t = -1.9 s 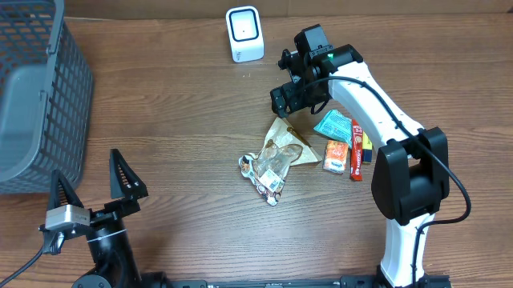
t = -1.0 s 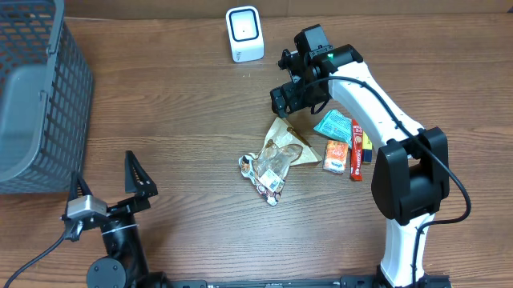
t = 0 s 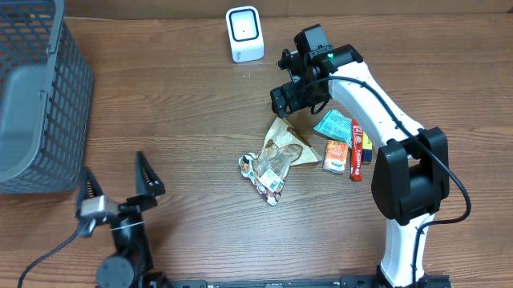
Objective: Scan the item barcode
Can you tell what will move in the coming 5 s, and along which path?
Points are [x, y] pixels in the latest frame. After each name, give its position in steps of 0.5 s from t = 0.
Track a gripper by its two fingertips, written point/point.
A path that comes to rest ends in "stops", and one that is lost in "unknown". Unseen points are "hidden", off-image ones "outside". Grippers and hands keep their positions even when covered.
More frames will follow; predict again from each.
robot's left gripper: [90, 167]/[134, 154] [112, 177]/[153, 165] stops
robot's right gripper: [275, 110]/[306, 97] [275, 110]/[306, 97] [275, 110]/[306, 97] [275, 110]/[306, 97] [275, 110]/[306, 97] [275, 109]/[306, 96] [282, 80]/[320, 62] [335, 65]/[390, 40] [417, 162]/[490, 131] [425, 218]/[495, 193] [391, 203]/[454, 178]

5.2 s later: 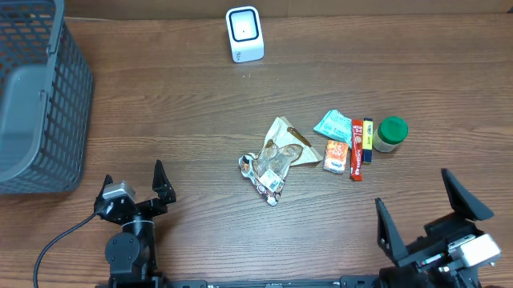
robot's right gripper: [382, 198]/[444, 170] [380, 196]/[444, 165] [358, 183]/[406, 154] [343, 175]/[382, 152] [338, 174]/[376, 157] stops

